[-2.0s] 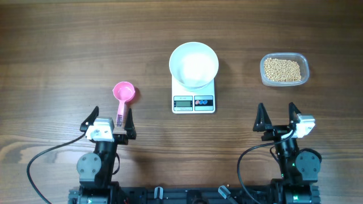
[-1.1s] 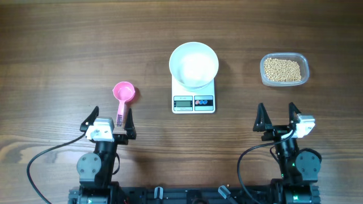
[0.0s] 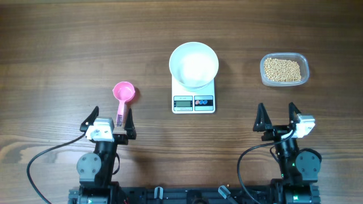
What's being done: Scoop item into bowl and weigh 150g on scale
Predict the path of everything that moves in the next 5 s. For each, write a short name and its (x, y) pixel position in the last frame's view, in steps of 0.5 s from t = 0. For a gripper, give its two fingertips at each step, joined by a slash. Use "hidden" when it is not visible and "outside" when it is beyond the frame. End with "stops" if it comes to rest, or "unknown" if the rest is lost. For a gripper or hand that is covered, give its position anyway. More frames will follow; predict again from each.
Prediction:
robot's left gripper: (98, 107)/(129, 109) (98, 107)/(129, 109) (95, 103)/(127, 106) (81, 102)/(119, 105) (93, 89)/(128, 92) (63, 96)/(92, 80) (90, 109)/(110, 95) (99, 107)/(116, 94) (110, 107)/(128, 97) (120, 107)/(133, 100) (123, 106)/(130, 103)

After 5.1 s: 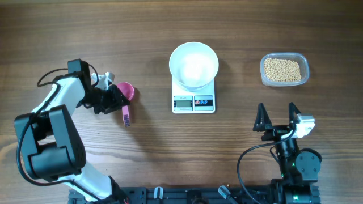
pink measuring scoop: (124, 99) (123, 98) (121, 97) (121, 67) (120, 19) (134, 6) (153, 2) (178, 1) stops
robot's left gripper: (123, 106)/(130, 103) (123, 107)/(131, 103) (127, 106)/(128, 106) (138, 70)/(138, 70) (123, 30)/(123, 30) (151, 13)/(151, 13) (157, 0)/(157, 0) (190, 5)/(190, 5) outside (188, 2)/(188, 2) (188, 3)/(188, 2)
robot's right gripper: (261, 104)/(289, 104) (261, 104)/(289, 104) (261, 104)/(289, 104) (261, 104)/(289, 104) (270, 99)/(295, 99) (284, 49)/(321, 41) (216, 8)/(215, 13) (191, 13)/(190, 20) (194, 7)/(193, 12) (194, 7)/(193, 12) (193, 12)/(193, 12)

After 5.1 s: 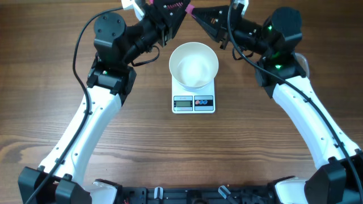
pink measuring scoop: (177, 3) (230, 0) (284, 30) (305, 43) (300, 33) (289, 31) stops
robot's left gripper: (187, 6)/outside (185, 29)/(193, 19) (156, 66)/(165, 64) (163, 96)/(163, 96) (181, 104)/(181, 104) (178, 108)/(178, 108) (189, 105)/(189, 105) (200, 101)/(200, 101) stops
robot's right gripper: (193, 12)/(193, 12) (240, 2)/(240, 2) (294, 43)/(294, 44) (304, 44)/(304, 44) (294, 37)/(294, 37) (289, 36)/(290, 36) stops

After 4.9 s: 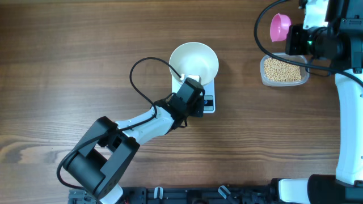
pink measuring scoop: (288, 30) (287, 31) (287, 32) (278, 42) (274, 48) (302, 43) (300, 36) (298, 28) (303, 12) (287, 27) (285, 29)
robot's left gripper: (199, 101)/(199, 101) (198, 102)/(198, 102) (198, 102)/(198, 102) (188, 85)/(188, 85) (116, 89)/(145, 81) (116, 89)/(145, 81) (116, 89)/(145, 81) (126, 82)/(154, 76) (129, 63)/(151, 53) (168, 87)/(168, 87) (196, 90)/(196, 90)
robot's right gripper: (289, 36)/(290, 36) (289, 37)/(290, 37) (289, 38)/(289, 38) (282, 47)/(282, 47) (280, 51)/(280, 51) (311, 47)/(312, 47) (307, 39)/(307, 39) (304, 34)/(304, 34) (307, 19)/(308, 19) (294, 33)/(294, 33) (293, 35)/(293, 35)

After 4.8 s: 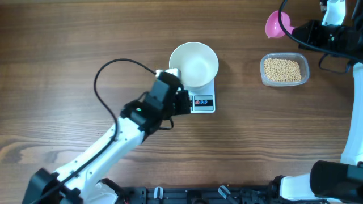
pink measuring scoop: (285, 28) (285, 31) (286, 31) (286, 31) (286, 31) (286, 31) (286, 31) (286, 32) (285, 36) (285, 40) (288, 28)
robot's left gripper: (188, 98)/(188, 98) (198, 93)/(198, 93) (198, 100)/(198, 100) (197, 102)/(197, 102) (197, 99)/(197, 99) (198, 101)/(198, 101) (198, 101)/(198, 101) (198, 102)/(198, 102) (199, 96)/(199, 96) (133, 91)/(163, 88) (129, 97)/(158, 92)
robot's right gripper: (294, 33)/(294, 33) (293, 35)/(293, 35) (294, 36)/(294, 36) (294, 36)/(294, 36) (294, 36)/(294, 36) (294, 36)/(294, 36) (294, 36)/(294, 36) (294, 37)/(294, 37) (293, 40)/(293, 40) (291, 45)/(292, 46) (296, 31)/(296, 31)

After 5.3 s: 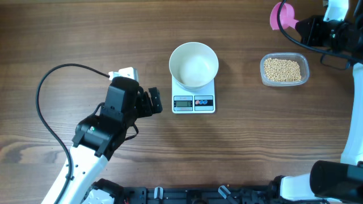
pink measuring scoop: (290, 20) (289, 22) (288, 24) (288, 25) (288, 27) (287, 29) (286, 32) (284, 37) (279, 51) stops
robot's left gripper: (129, 97)/(158, 92) (129, 97)/(158, 92) (129, 97)/(158, 92) (129, 97)/(158, 92) (133, 85)/(162, 81) (133, 88)/(162, 84) (133, 88)/(162, 84) (135, 85)/(163, 81) (161, 93)/(185, 93) (158, 109)/(186, 111) (151, 109)/(180, 111)
robot's right gripper: (297, 26)/(297, 26) (296, 28)/(297, 28) (298, 22)/(298, 22) (302, 11)/(302, 11) (296, 27)/(296, 27) (301, 31)/(302, 31) (311, 6)/(311, 6) (287, 44)/(287, 44) (287, 53)/(287, 53) stops

